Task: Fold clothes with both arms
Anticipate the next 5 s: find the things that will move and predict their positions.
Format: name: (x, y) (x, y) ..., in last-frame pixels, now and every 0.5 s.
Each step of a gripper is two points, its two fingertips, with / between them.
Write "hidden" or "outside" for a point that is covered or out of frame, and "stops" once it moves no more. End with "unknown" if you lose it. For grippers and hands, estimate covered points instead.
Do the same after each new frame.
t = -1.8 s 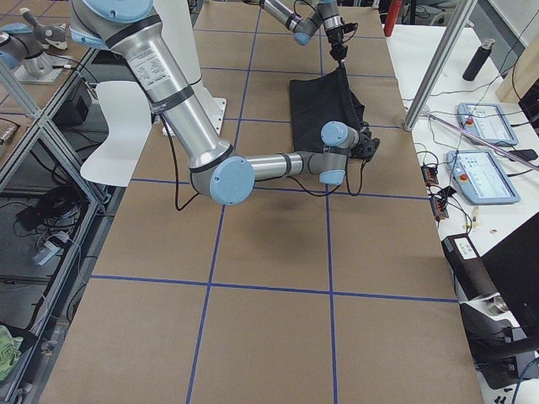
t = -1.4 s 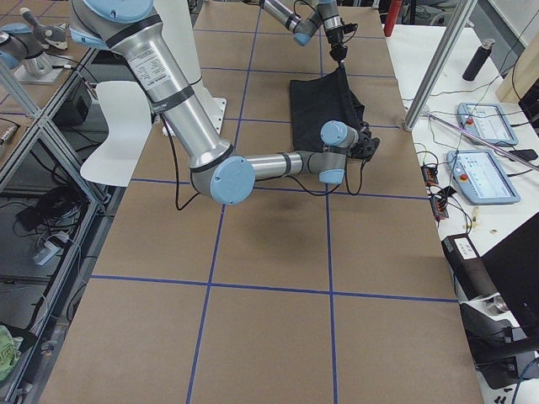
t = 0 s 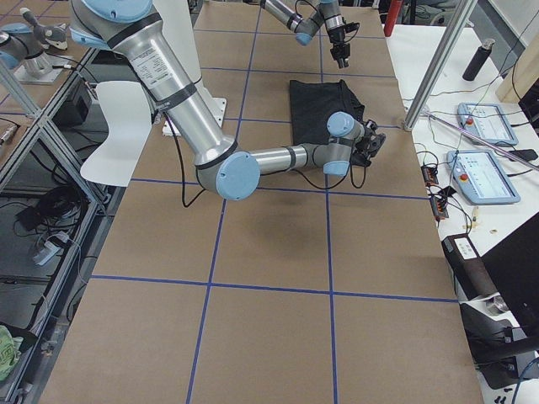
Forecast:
black garment: (329, 123) (329, 123) (329, 123) (329, 123) (329, 123) (329, 123) (329, 123) (329, 123) (327, 123) (326, 124) (312, 121)
robot's left gripper: (342, 69)/(345, 68) (343, 62)/(352, 59) (344, 58)/(354, 56) (343, 56)/(353, 53) stops
robot's right gripper: (373, 136)/(366, 149) (372, 130)/(360, 149) (357, 129)/(345, 147) (336, 136)/(322, 152) (320, 133)/(308, 148) (311, 143)/(304, 159) (304, 142)/(299, 158) (304, 146)/(299, 162) (302, 154)/(299, 161) (293, 152)/(293, 153) (268, 138)/(268, 138)

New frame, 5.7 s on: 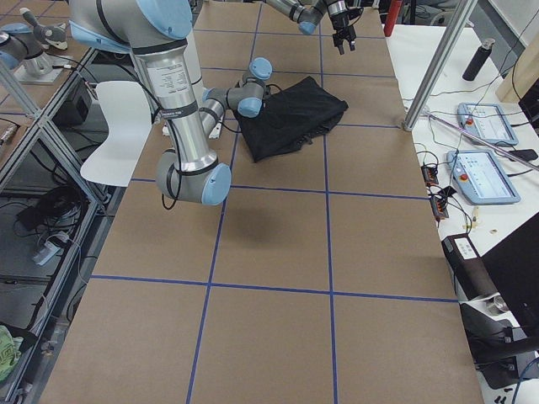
robot's left gripper: (343, 55)/(352, 51) (343, 55)/(352, 52) (342, 55)/(351, 51) (326, 61)/(334, 58) (313, 76)/(320, 76) (309, 75)/(316, 77) (308, 77)/(314, 79) (308, 79)/(312, 81) (307, 79)/(312, 81) (309, 81)/(311, 82) (311, 82)/(311, 82)
robot's right gripper: (232, 101)/(232, 102) (229, 97)/(228, 100) (243, 92)/(239, 106) (272, 93)/(265, 111) (284, 95)/(277, 113) (286, 95)/(279, 114) (289, 97)/(282, 116) (291, 98)/(284, 117) stops

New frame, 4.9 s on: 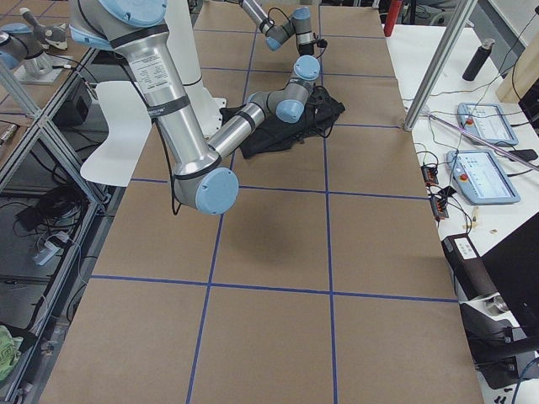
black garment: (283, 117) (284, 117) (293, 118) (303, 119) (311, 121) stops
robot's left gripper: (310, 82)/(310, 82) (317, 84)/(317, 84) (334, 89)/(334, 89) (352, 92)/(353, 92) (365, 90)/(365, 90) (369, 87)/(370, 87) (369, 79)/(376, 79) (357, 67)/(363, 67) (350, 62)/(355, 62) stops
robot's right gripper: (293, 99)/(286, 118) (294, 98)/(287, 117) (295, 98)/(288, 116) (297, 99)/(289, 117) (298, 99)/(290, 118) (298, 100)/(291, 119) (300, 101)/(293, 120) (292, 100)/(286, 119) (276, 110)/(273, 127) (269, 113)/(267, 127) (265, 121)/(265, 128)

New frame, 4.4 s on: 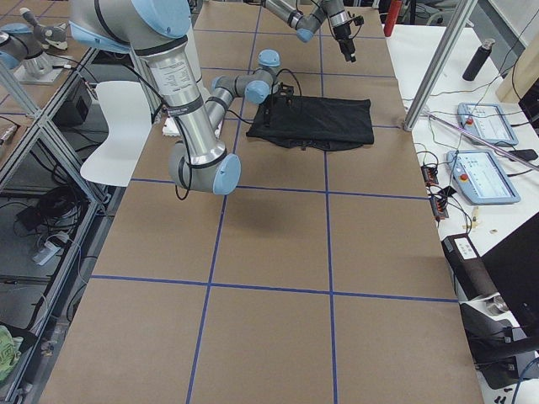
robot's right gripper: (270, 112)/(268, 127) (265, 120)/(266, 128) (262, 124)/(263, 129) (262, 128)/(263, 133) (265, 131)/(266, 136) (269, 133)/(270, 138) (267, 130)/(269, 136) (259, 128)/(261, 134) (263, 132)/(264, 137) (265, 135)/(266, 139) (267, 142)/(268, 146)

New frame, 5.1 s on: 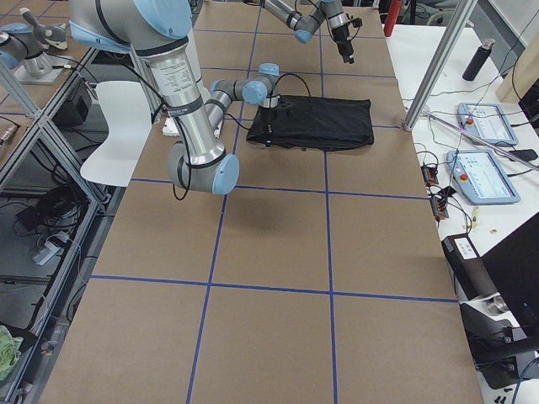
robot's right gripper: (267, 143)/(268, 147) (266, 138)/(268, 143) (270, 130)/(272, 135) (273, 132)/(275, 136) (279, 135)/(282, 139) (282, 143)/(285, 147) (282, 144)/(285, 148) (284, 134)/(286, 139) (288, 129)/(290, 133) (295, 135)/(298, 140) (303, 140)/(306, 145)

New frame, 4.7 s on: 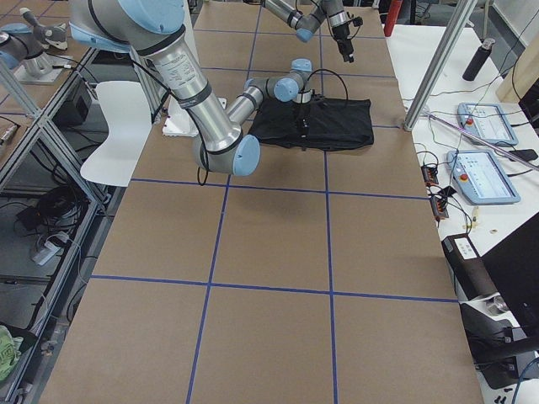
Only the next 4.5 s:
robot's left gripper: (346, 62)/(351, 63) (346, 62)/(351, 63) (347, 62)/(351, 63) (347, 61)/(351, 61) (344, 58)/(348, 58) (341, 58)/(344, 57) (338, 58)/(342, 57) (335, 58)/(338, 57) stops
robot's right gripper: (300, 136)/(303, 141) (303, 146)/(307, 150) (306, 149)/(310, 155) (303, 128)/(306, 136) (296, 114)/(296, 126) (292, 112)/(289, 128) (288, 108)/(281, 126) (275, 110)/(267, 127) (269, 115)/(261, 132) (263, 117)/(255, 134)

